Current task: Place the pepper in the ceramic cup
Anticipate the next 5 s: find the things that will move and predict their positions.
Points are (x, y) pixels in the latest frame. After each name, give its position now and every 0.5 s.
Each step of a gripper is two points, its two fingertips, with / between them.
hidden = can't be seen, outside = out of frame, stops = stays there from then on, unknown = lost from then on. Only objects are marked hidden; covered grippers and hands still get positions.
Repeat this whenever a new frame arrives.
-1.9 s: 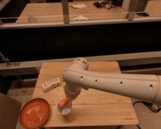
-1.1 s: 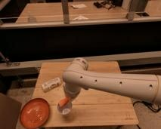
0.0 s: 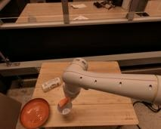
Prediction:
robot's right gripper: (69, 99)/(67, 97) (69, 99)/(67, 97) (69, 99)/(67, 97) (70, 101)/(65, 96) stops

